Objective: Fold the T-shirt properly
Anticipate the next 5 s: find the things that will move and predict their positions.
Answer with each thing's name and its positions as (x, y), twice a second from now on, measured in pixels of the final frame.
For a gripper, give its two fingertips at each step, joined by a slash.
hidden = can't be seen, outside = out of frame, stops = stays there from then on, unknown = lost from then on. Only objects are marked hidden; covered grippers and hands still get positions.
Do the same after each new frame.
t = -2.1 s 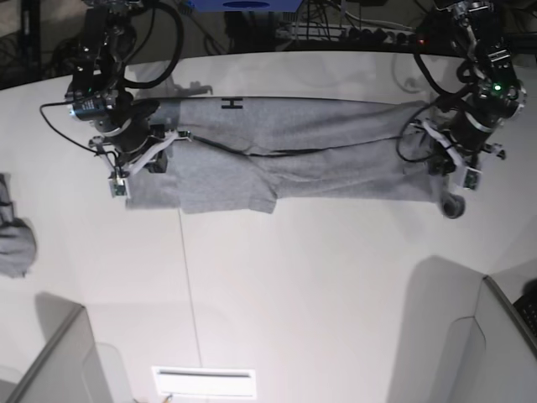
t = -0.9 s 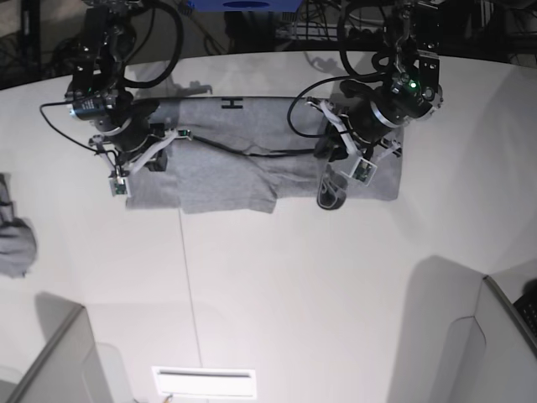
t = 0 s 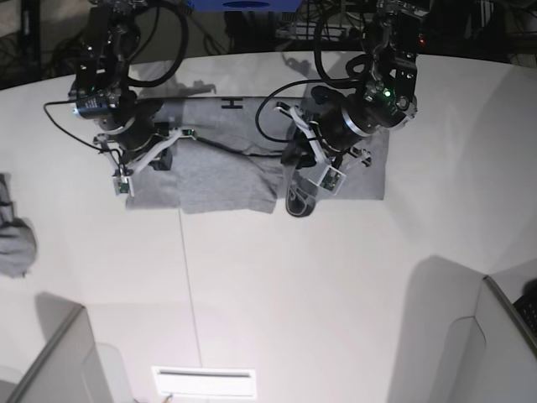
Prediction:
robot's left gripper: (288, 163)/(284, 161) (288, 159)/(285, 157) (288, 159)/(285, 157) (282, 154)/(279, 152) (277, 152)/(274, 150) (277, 152)/(274, 150) (283, 153)/(259, 139) (263, 159)/(234, 140) (432, 141)/(432, 141) (507, 107)/(507, 107) (506, 107)/(505, 107)
robot's right gripper: (163, 173)/(163, 173) (164, 173)/(164, 173) (164, 173)/(164, 173) (164, 173)/(164, 173) (164, 174)/(164, 174) (164, 174)/(164, 174) (164, 173)/(164, 173) (164, 173)/(164, 173) (139, 190)/(124, 180) (111, 180)/(95, 166) (178, 164)/(160, 157)

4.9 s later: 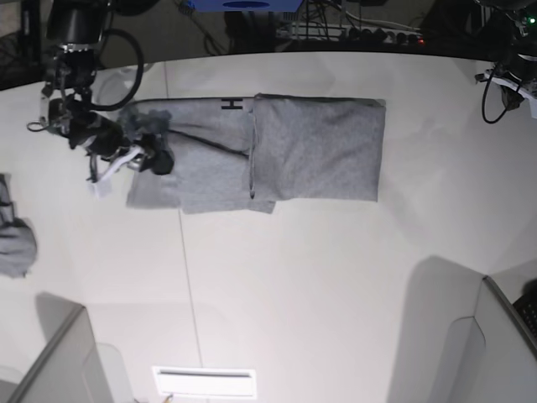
grey T-shirt with black lettering: (253, 152) (259, 151) (259, 150) (253, 150) (256, 152) (270, 154) (280, 155) (296, 154) (308, 156) stops
robot's left gripper: (506, 107)/(506, 107) (504, 107)/(504, 107) (451, 136)/(451, 136) (420, 134)/(420, 134) (417, 133)/(417, 133) (417, 134)/(417, 134) (376, 148)/(376, 148) (370, 146)/(370, 146) (371, 141)/(371, 141) (375, 141)/(375, 141) (380, 138)/(380, 138)
robot's right gripper: (166, 169)/(148, 161) (190, 162)/(175, 157) (179, 160)/(177, 160) (166, 165)/(164, 165) (176, 178)/(174, 178) (222, 176)/(219, 176) (232, 185)/(230, 185) (267, 172)/(265, 173) (298, 182)/(296, 183) (311, 176)/(309, 177) (318, 176)/(316, 176)

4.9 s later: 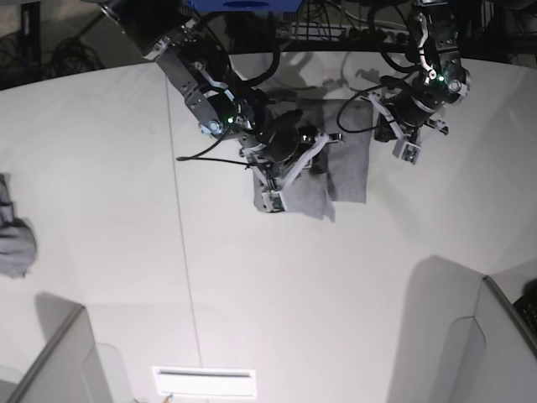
grey T-shirt with black lettering: (310, 154) (310, 154) (311, 154) (313, 153) (316, 152) (320, 150) stops
robot's left gripper: (377, 138)/(377, 138) (416, 133)/(416, 133) (454, 131)/(453, 131) (453, 132)/(453, 132) (458, 133)/(458, 133) (472, 132)/(472, 132) (465, 135)/(465, 135) (453, 147)/(437, 144) (433, 161)/(393, 155) (378, 168)/(342, 164) (362, 165)/(334, 165)
robot's right gripper: (320, 175)/(318, 175) (313, 178)/(311, 178) (325, 173)/(302, 173) (351, 173)/(326, 174) (393, 136)/(370, 147) (313, 195)/(313, 195) (206, 188)/(206, 188) (173, 178)/(173, 178) (172, 169)/(172, 169) (161, 166)/(160, 166) (160, 166)/(160, 166)

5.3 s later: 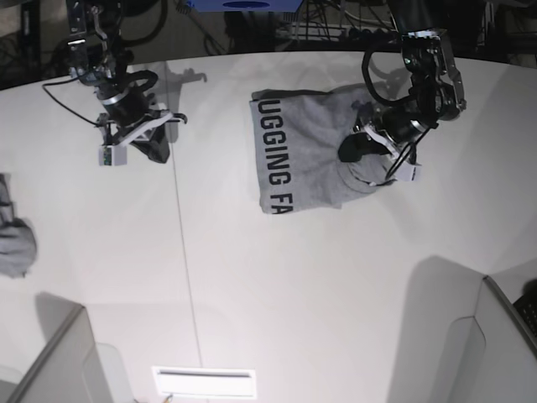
grey T-shirt with black lettering: (322, 148) (322, 144) (340, 144) (330, 148) (326, 160) (308, 175) (282, 186) (251, 182) stops
robot's left gripper: (349, 157)/(344, 157) (347, 155)/(342, 155) (362, 163)/(356, 161) (348, 171)/(342, 169) (345, 193)/(340, 189) (317, 211)/(314, 205) (283, 225)/(281, 218) (244, 206)/(244, 199) (244, 211)/(244, 204) (247, 252)/(243, 201) (273, 318)/(243, 270)
robot's right gripper: (160, 165)/(160, 165) (114, 158)/(114, 158) (109, 148)/(109, 148) (77, 144)/(77, 144) (79, 128)/(79, 128) (82, 116)/(82, 116) (71, 110)/(71, 110) (71, 110)/(71, 110) (71, 112)/(71, 112) (72, 115)/(71, 115) (66, 125)/(65, 125)

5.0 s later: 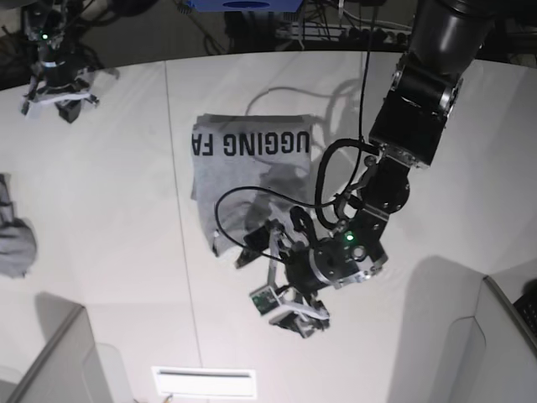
robot's left gripper: (273, 318)/(243, 270) (360, 278)/(360, 278) (432, 172)/(431, 172) (481, 94)/(481, 94) (508, 29)/(508, 28) outside outside outside (349, 9)/(348, 9) (348, 14)/(348, 14) (347, 17)/(346, 17)
robot's right gripper: (66, 125)/(65, 125) (71, 159)/(70, 159) (74, 133)/(74, 133) (72, 99)/(72, 99) (94, 16)/(94, 16) outside outside (189, 4)/(189, 4) (192, 5)/(192, 5) (198, 7)/(198, 7) (193, 15)/(193, 15)

